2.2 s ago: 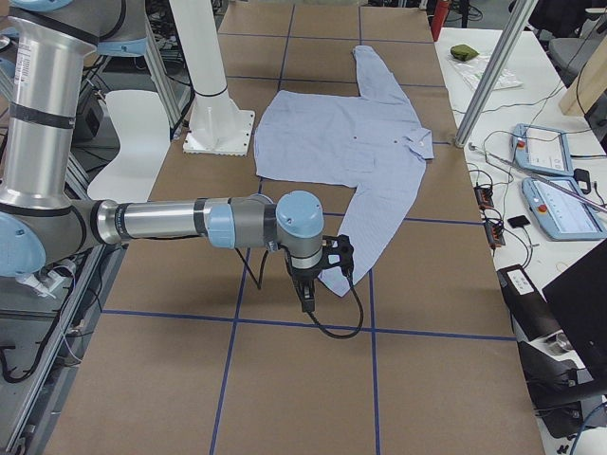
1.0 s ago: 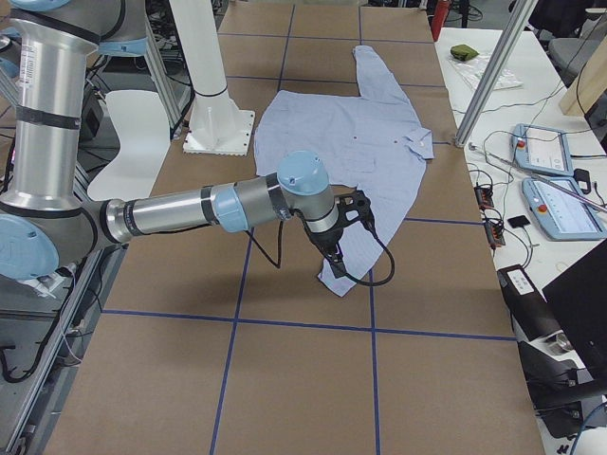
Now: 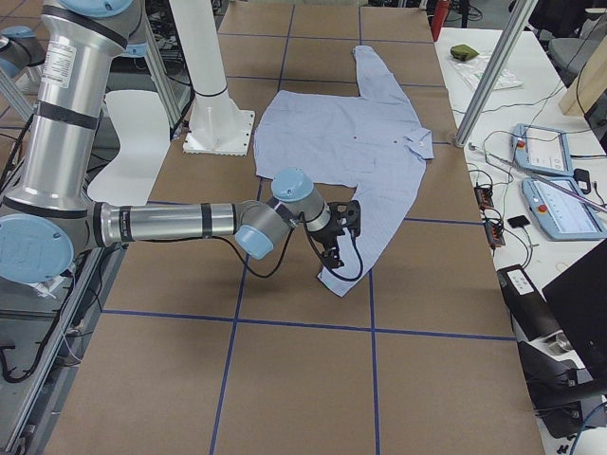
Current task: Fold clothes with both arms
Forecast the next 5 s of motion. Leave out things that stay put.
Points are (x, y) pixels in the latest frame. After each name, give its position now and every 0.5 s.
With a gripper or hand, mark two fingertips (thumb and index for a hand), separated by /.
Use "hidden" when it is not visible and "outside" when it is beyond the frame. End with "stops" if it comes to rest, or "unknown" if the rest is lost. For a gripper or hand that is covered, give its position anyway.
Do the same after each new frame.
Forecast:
light blue long-sleeved shirt: (353, 155) (353, 155) (353, 155) (353, 155) (353, 155) (353, 155) (353, 154) (351, 150) (350, 146) (349, 143) (347, 139)
robot's right gripper: (343, 236)/(342, 264) (337, 254)/(334, 281) (332, 259)/(327, 282) (327, 266)/(322, 286) (327, 269)/(324, 283) (327, 269)/(324, 282) (326, 277)/(326, 279) (331, 259)/(331, 259) (359, 188)/(359, 188) (378, 122)/(378, 122) (377, 100)/(377, 100)

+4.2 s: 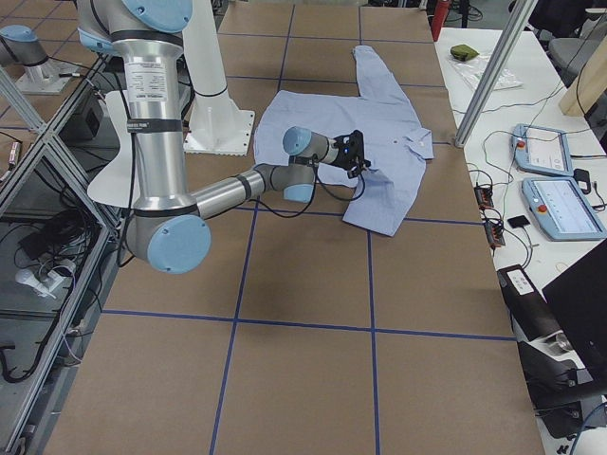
robot's left gripper: outside outside outside outside outside outside outside (351, 3)/(345, 10) (353, 24)/(350, 30) (357, 41)/(356, 45) (357, 47)/(356, 51)
robot's right gripper: (368, 165)/(368, 165) (378, 112)/(378, 113) (377, 95)/(377, 96) (368, 97)/(368, 97) (359, 96)/(359, 102) (373, 94)/(374, 107) (385, 115)/(391, 132) (380, 169)/(394, 192) (372, 191)/(387, 217) stops

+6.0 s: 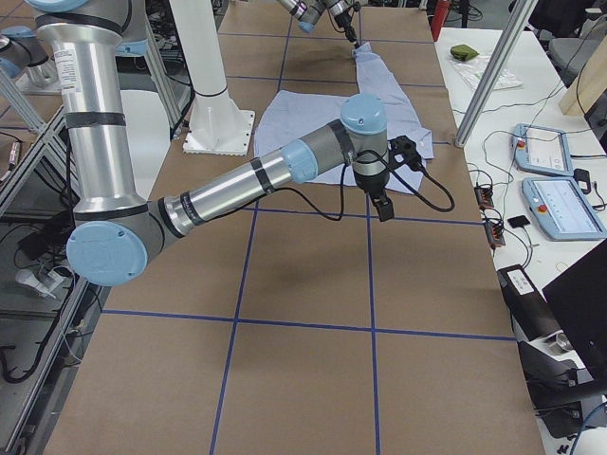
robot's left gripper: (357, 50)/(357, 50) (370, 47)/(370, 47) (372, 70)/(372, 70) (373, 89)/(373, 89) (371, 104)/(371, 104) (356, 120)/(354, 119) (350, 114)/(341, 116) (343, 83)/(334, 86) (329, 58)/(321, 62) (317, 54)/(314, 59) (297, 74)/(295, 80)
robot's right gripper: (369, 192)/(384, 218) (367, 193)/(382, 219) (366, 196)/(380, 222) (365, 196)/(379, 223) (364, 197)/(379, 223) (364, 197)/(379, 223) (365, 191)/(378, 218) (360, 170)/(367, 197) (324, 156)/(325, 180) (290, 157)/(288, 178) (280, 152)/(278, 172)

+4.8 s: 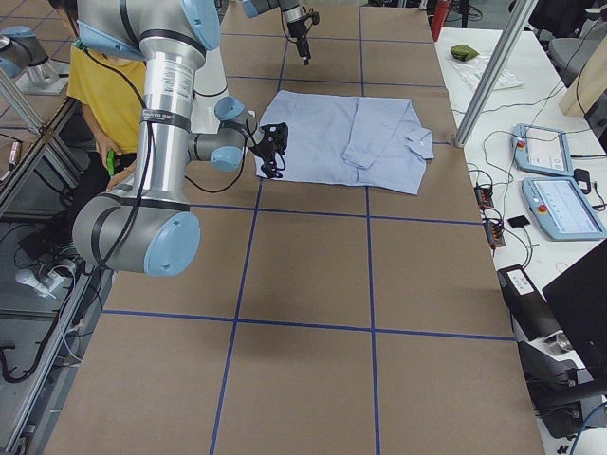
reacher tool with green handle: (113, 210) (113, 219) (114, 228) (115, 235) (118, 241) (117, 241) (117, 242) (116, 242) stops
hand on the left: (120, 155)/(108, 169) (116, 163)/(106, 176) (113, 172)/(104, 184) (113, 179)/(105, 190) stops
hand on the right: (112, 178)/(108, 189) (109, 180)/(110, 192) (107, 182)/(111, 196) stops
robot's left gripper: (303, 67)/(301, 73) (288, 82)/(288, 88) (287, 90)/(286, 94) (286, 91)/(286, 94) (284, 92)/(283, 95) stops
robot's right gripper: (281, 155)/(279, 176) (281, 145)/(278, 163) (282, 144)/(279, 162) (283, 146)/(280, 163) (284, 146)/(281, 164) (283, 147)/(280, 165) (281, 147)/(278, 165) (272, 157)/(268, 173) (264, 168)/(262, 178) stops

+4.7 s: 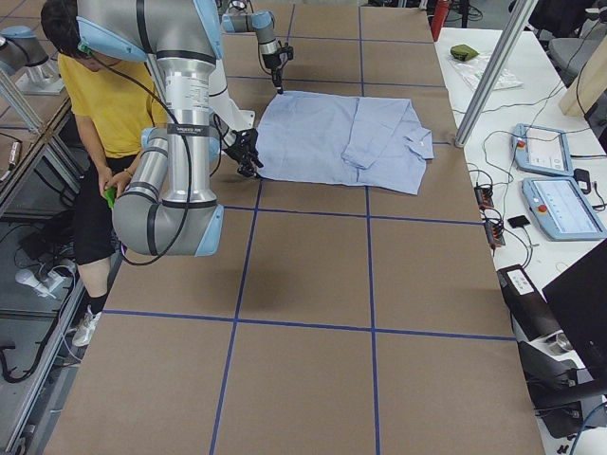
light blue long-sleeved shirt: (341, 141) (341, 141) (338, 138) (332, 133) (327, 127) (330, 128) (340, 132) (347, 134) stops
reacher tool with green handle: (116, 242) (111, 246) (106, 249) (102, 251) (98, 253) (95, 252) (95, 250) stops
hand on the left: (111, 181)/(104, 194) (111, 182)/(103, 195) (110, 182)/(101, 195) (109, 181)/(100, 194) (109, 180)/(98, 194) (108, 176)/(98, 189) (108, 173)/(98, 184) stops
robot's left gripper: (281, 96)/(281, 96) (281, 96)/(281, 96) (281, 94)/(281, 94) (272, 69)/(272, 69) (264, 40)/(264, 40) (295, 52)/(295, 52) (326, 48)/(326, 48) (353, 61)/(353, 61) (365, 80)/(365, 80) (367, 85)/(367, 85) (370, 84)/(370, 85)
robot's right gripper: (262, 168)/(260, 178) (263, 172)/(261, 176) (263, 171)/(263, 171) (257, 151)/(257, 151) (255, 128)/(255, 129) (286, 120)/(286, 120) (327, 111)/(327, 111) (357, 130)/(357, 130) (371, 154)/(371, 155) (377, 160)/(377, 161) (380, 166)/(380, 166)

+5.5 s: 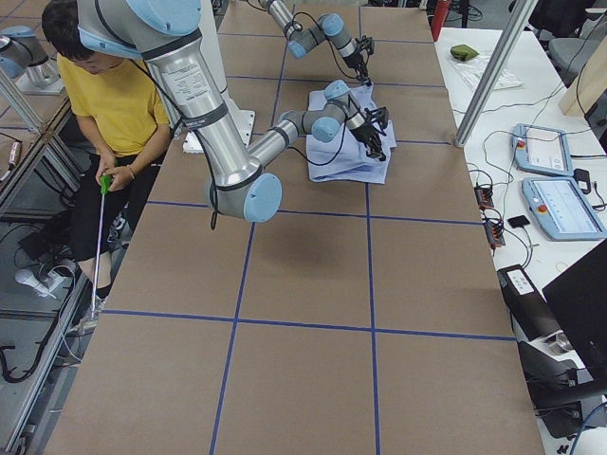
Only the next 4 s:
light blue long-sleeved shirt: (349, 136) (349, 137) (349, 138) (349, 139) (349, 139) (349, 139) (349, 139) (350, 129) (351, 118)
reacher tool with green handle: (99, 246) (101, 246) (104, 246) (106, 246) (109, 244) (113, 241) (116, 238) (115, 229) (114, 218)
robot's left gripper: (369, 86)/(369, 86) (370, 81)/(369, 86) (352, 75)/(349, 82) (324, 83)/(322, 88) (320, 88)/(320, 93) (315, 92)/(315, 97) (314, 96)/(313, 98) (314, 95)/(314, 96) (337, 80)/(337, 80)
robot's right gripper: (383, 160)/(383, 161) (387, 147)/(387, 159) (380, 142)/(381, 159) (378, 140)/(379, 158) (376, 140)/(377, 158) (374, 141)/(376, 159) stops

